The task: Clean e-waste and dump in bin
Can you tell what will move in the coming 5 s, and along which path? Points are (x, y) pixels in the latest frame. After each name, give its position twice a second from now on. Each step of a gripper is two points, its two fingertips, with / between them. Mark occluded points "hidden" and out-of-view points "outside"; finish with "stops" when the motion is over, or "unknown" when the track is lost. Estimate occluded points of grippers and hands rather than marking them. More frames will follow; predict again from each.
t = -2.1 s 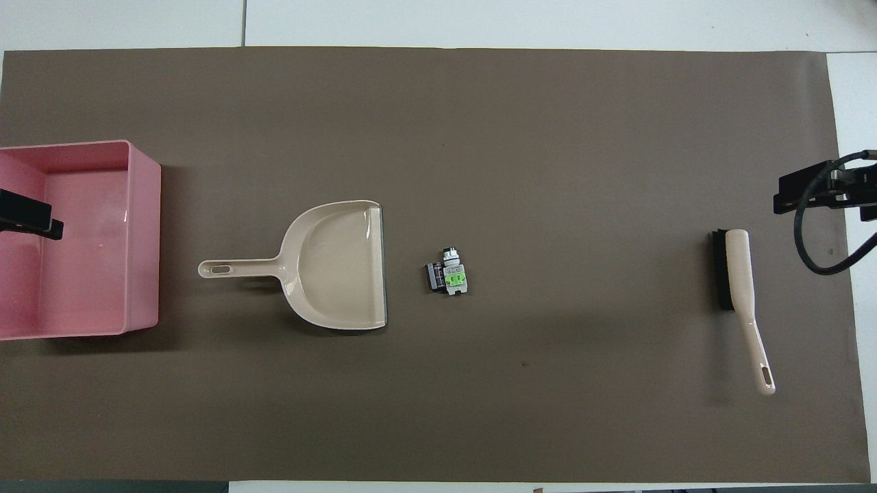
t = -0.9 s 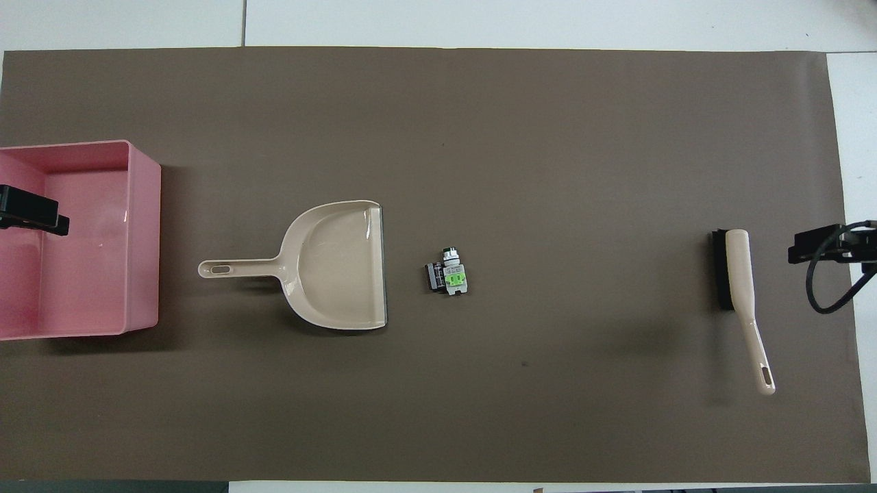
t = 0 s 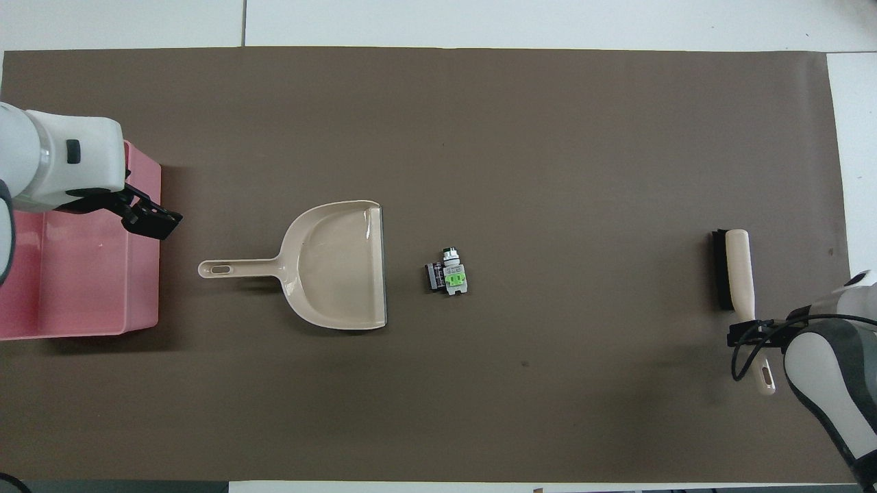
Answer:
beige dustpan: (321, 266) (321, 266) (321, 266) (321, 266) (321, 266) (321, 267) (321, 260) (337, 267) stops
beige hand brush with black bristles: (741, 301) (741, 301) (745, 301) (737, 283) (681, 275) (623, 292) (617, 295) (554, 309) (493, 302) (425, 308) (381, 315)
grey and green push-button switch: (455, 273) (455, 273) (455, 273) (455, 273) (455, 273) (455, 273) (455, 273) (455, 273) (449, 274) (406, 279) (350, 278)
small black electronic component: (434, 277) (434, 277) (434, 277) (434, 277) (434, 277) (434, 277) (434, 277) (434, 277) (429, 277) (389, 275) (333, 260)
robot's left gripper: (164, 216)/(114, 177) (207, 249)/(187, 198) (248, 279)/(235, 229) (261, 291)/(250, 243) (269, 292)/(260, 245) (270, 284)/(265, 258) (267, 273)/(264, 256) (285, 276)/(285, 258) stops
robot's right gripper: (783, 346)/(732, 339) (777, 347)/(735, 344) (764, 346)/(741, 344) (752, 333)/(738, 333) (694, 323)/(678, 324) (641, 340)/(625, 342) (634, 343)/(618, 345) (573, 363)/(557, 365) (502, 341)/(488, 343) (423, 357)/(408, 357) (378, 368)/(363, 366)

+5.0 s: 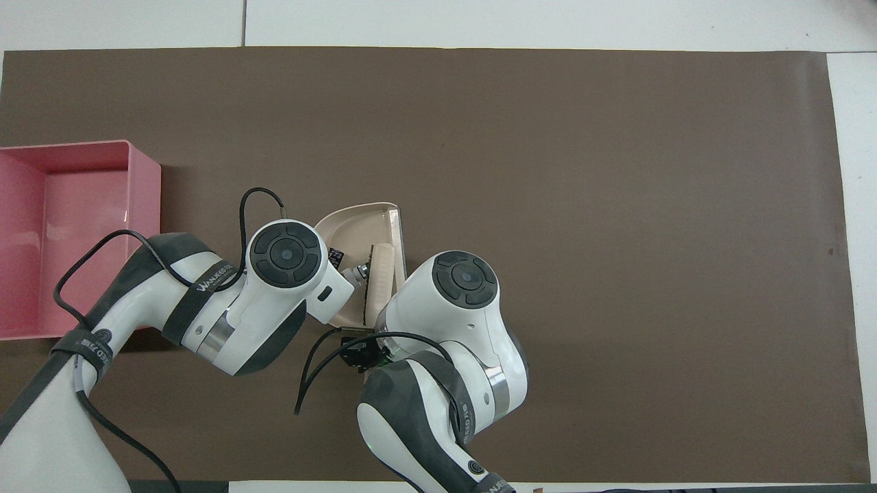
beige dustpan: (343, 270) (344, 266) (314, 243) (230, 206) (109, 171) (27, 171) (1, 183) (0, 185) (0, 189) hidden (11, 162)
beige hand brush with black bristles: (378, 316) (419, 299) (588, 257) (690, 246) (736, 260) (732, 271) (733, 275) stops
grey and green push-button switch: (349, 278) (354, 275) (323, 254) (240, 222) (124, 189) (29, 188) (18, 206) (115, 233) (116, 223) stops
small black electronic component: (333, 260) (334, 257) (302, 235) (218, 199) (97, 167) hidden (4, 179) (124, 204) (122, 171) stops
robot's left gripper: (289, 281)/(288, 264) (290, 276)/(290, 259) (267, 254)/(267, 237) (188, 222)/(187, 203) (51, 199)/(47, 178) outside outside outside outside outside outside
robot's right gripper: (378, 368)/(363, 367) (416, 350)/(400, 347) (596, 305)/(579, 302) (719, 296)/(703, 295) (747, 307)/(732, 306) (744, 317)/(730, 317) (745, 321)/(731, 321) (758, 320)/(722, 320) (798, 274)/(743, 276) outside/(805, 210) outside/(840, 215)

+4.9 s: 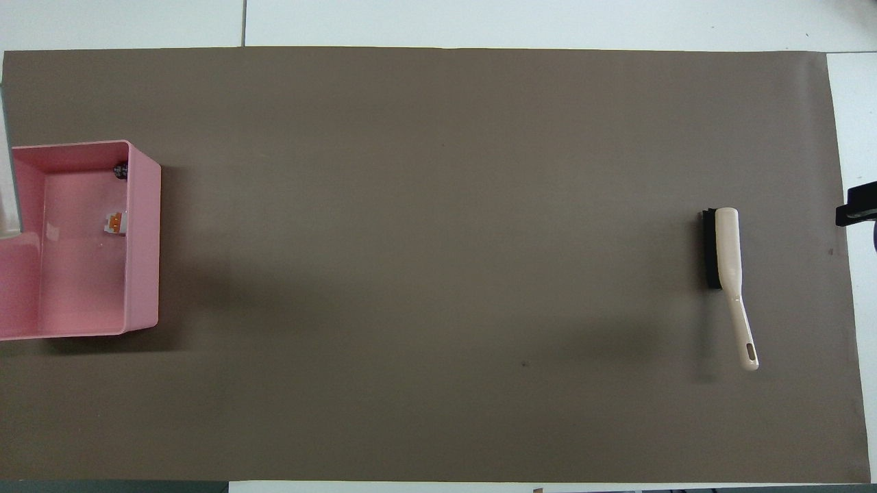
beige dustpan: (0, 164) (50, 154) (197, 185) (295, 221) (358, 242) (378, 248) stops
robot's left gripper: outside outside (125, 189)/(125, 169) (248, 223)/(251, 205) (304, 237)/(307, 220) (328, 243)/(331, 226) (308, 246)/(313, 196) (222, 214)/(214, 160) (168, 221)/(141, 174) (149, 225)/(98, 193) (119, 220)/(53, 204)
robot's right gripper: outside/(846, 215) outside/(816, 212) outside/(813, 205) outside/(805, 207) outside/(803, 207) outside/(799, 206) stops

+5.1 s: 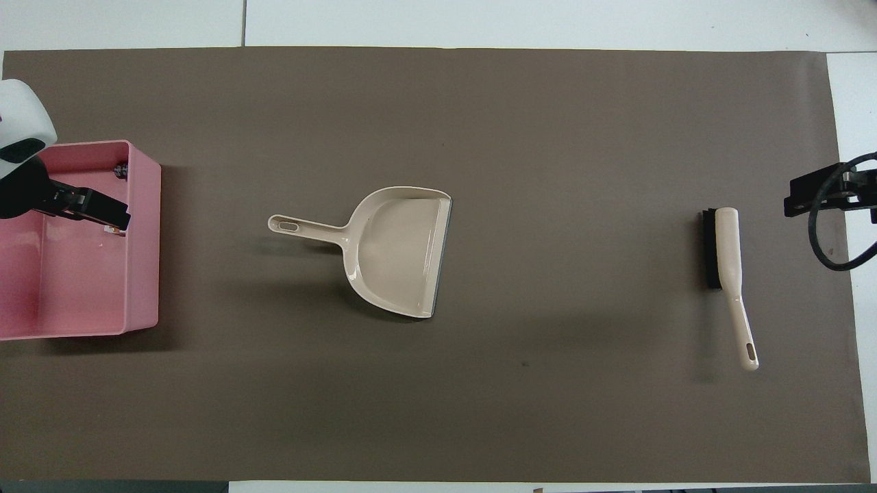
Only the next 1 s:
robot's left gripper: (116, 220)/(49, 207) (82, 223)/(10, 225) (75, 223)/outside

